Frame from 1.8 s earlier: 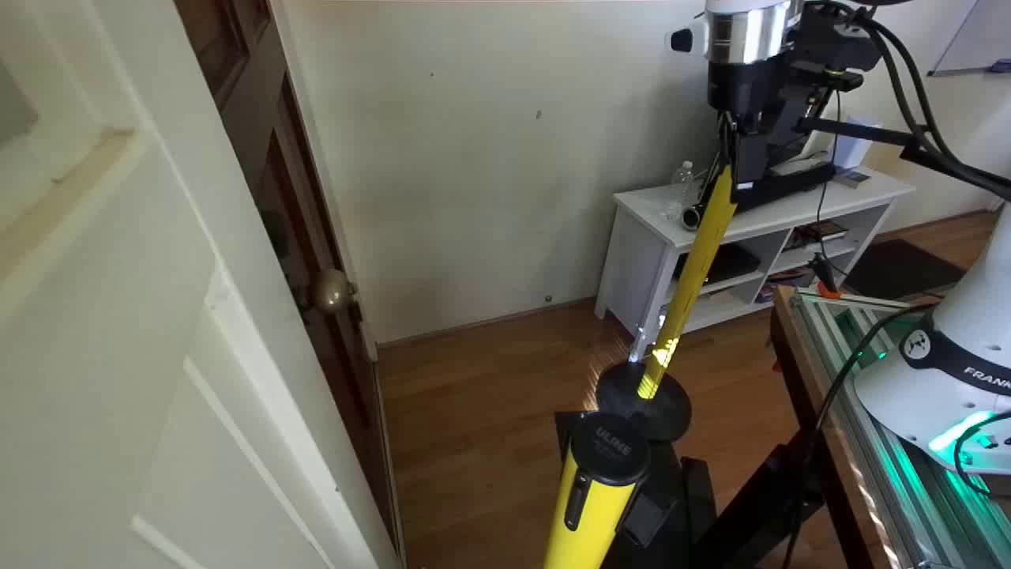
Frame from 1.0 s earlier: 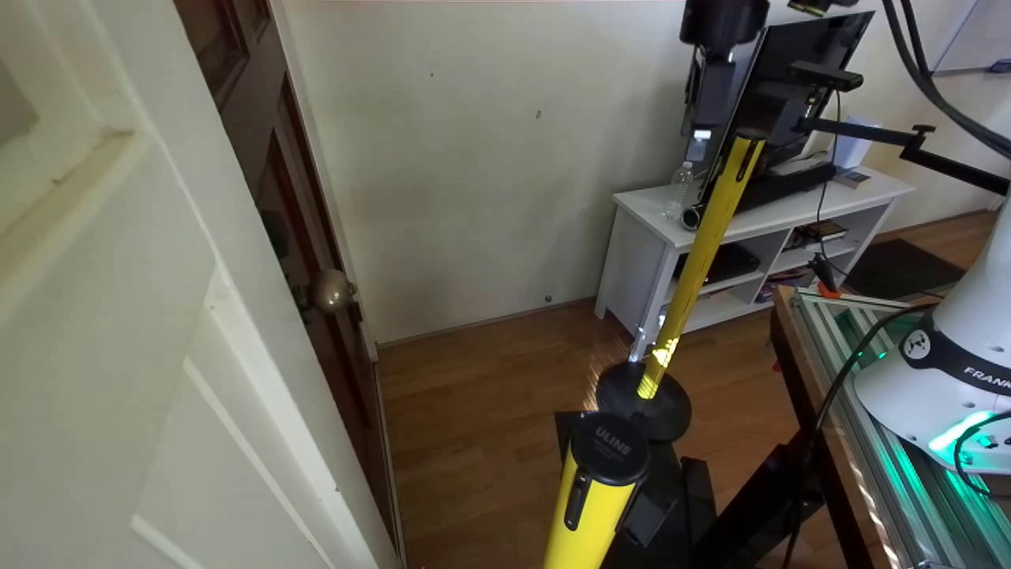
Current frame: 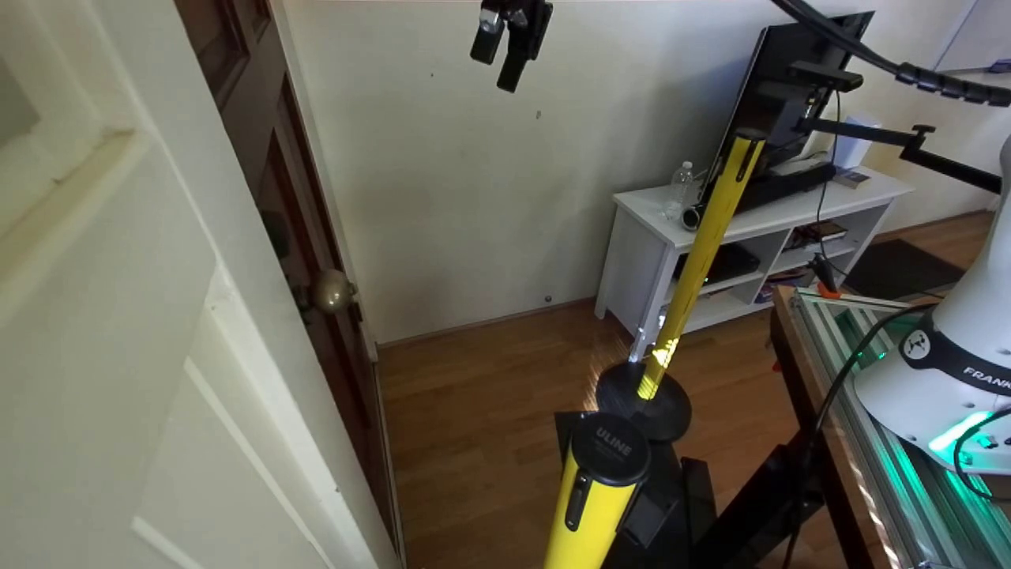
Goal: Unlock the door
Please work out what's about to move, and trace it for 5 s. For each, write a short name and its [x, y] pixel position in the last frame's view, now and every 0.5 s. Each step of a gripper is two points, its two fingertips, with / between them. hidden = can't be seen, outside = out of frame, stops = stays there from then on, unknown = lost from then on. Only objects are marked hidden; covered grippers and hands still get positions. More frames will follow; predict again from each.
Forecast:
gripper: [506, 90]/[482, 64] [460, 95]/[428, 69] [373, 115]/[332, 95] [352, 158]/[313, 143] [340, 179]/[302, 168] [320, 200]/[284, 191] [307, 214]/[286, 211] [296, 218]/[291, 218] [289, 218]/[277, 216] [279, 226]/[275, 225] [278, 225]/[275, 225]

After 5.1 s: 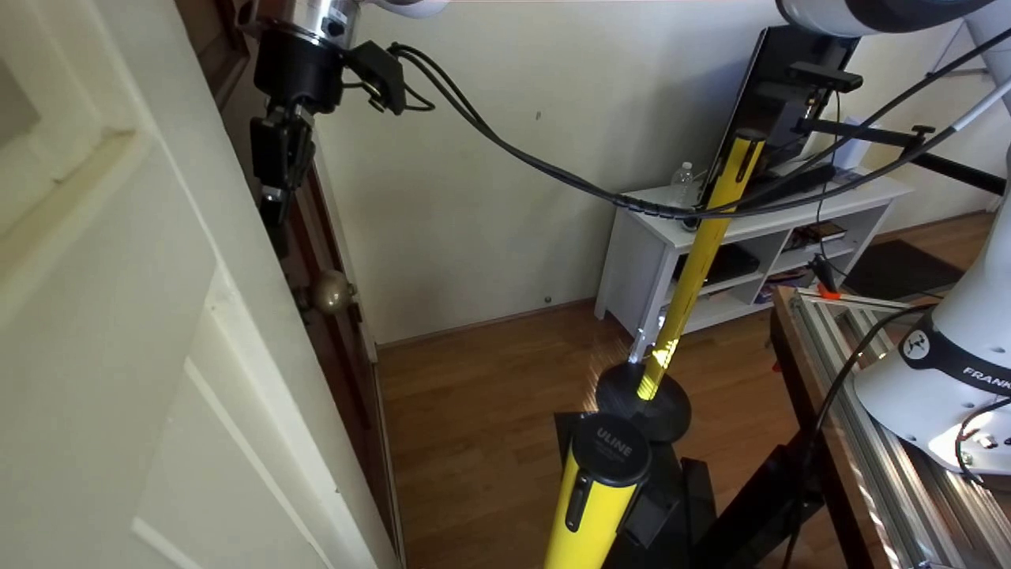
gripper: [277, 224]/[274, 225] [276, 221]/[272, 224] [275, 221]/[272, 225] [274, 222]/[272, 227] [275, 224]/[274, 230] [288, 227]/[290, 234] [344, 318]/[348, 325] [367, 359]/[377, 378] [358, 210]/[360, 247] [360, 139]/[352, 160] [329, 163]/[328, 166]

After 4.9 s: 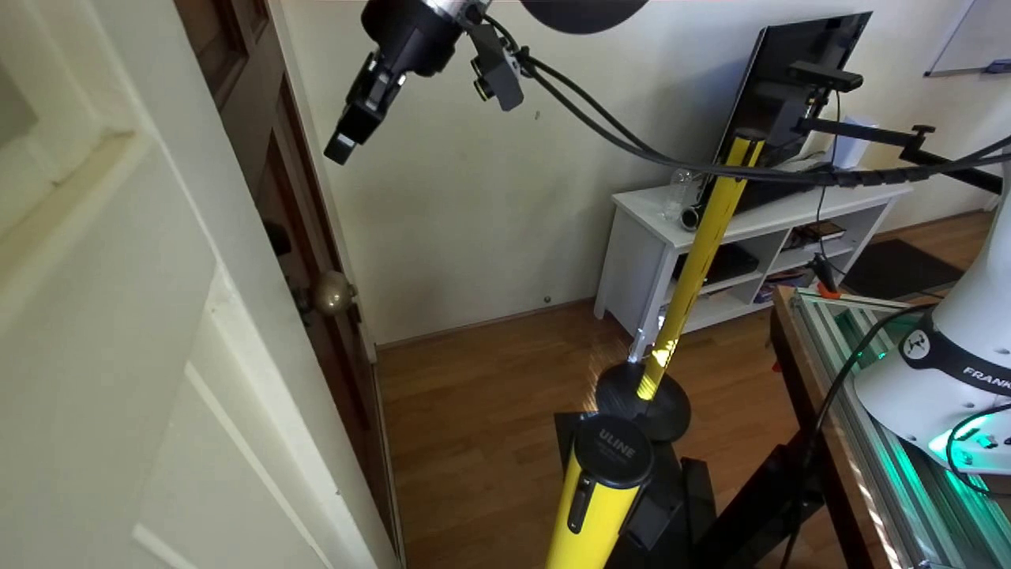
gripper: [336, 149]/[333, 158] [301, 183]/[300, 183] [277, 194]/[277, 194] [272, 205]/[272, 206] [260, 212]/[260, 212] [259, 211]/[259, 211] [259, 210]/[259, 211] [273, 218]/[273, 219] [294, 236]/[294, 237] [276, 231]/[276, 232] [271, 230]/[271, 231]

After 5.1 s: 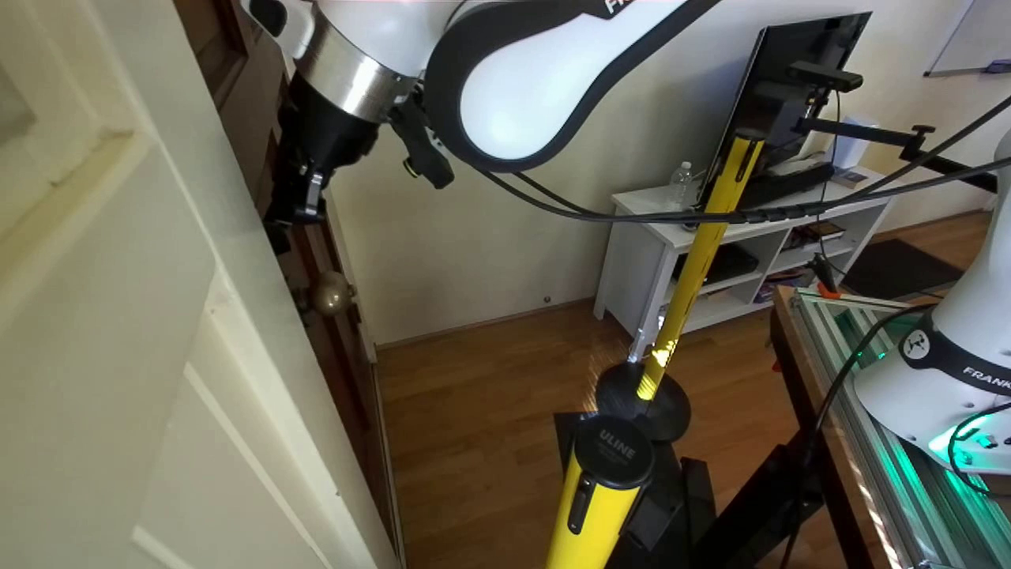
gripper: [271, 230]/[271, 230] [274, 223]/[274, 224] [277, 222]/[277, 222] [276, 225]/[276, 226] [276, 228]/[276, 228] [274, 230]/[275, 231] [271, 235]/[271, 236] [270, 242]/[271, 243] [269, 245]/[269, 246] [300, 295]/[316, 317] [414, 277]/[430, 309]

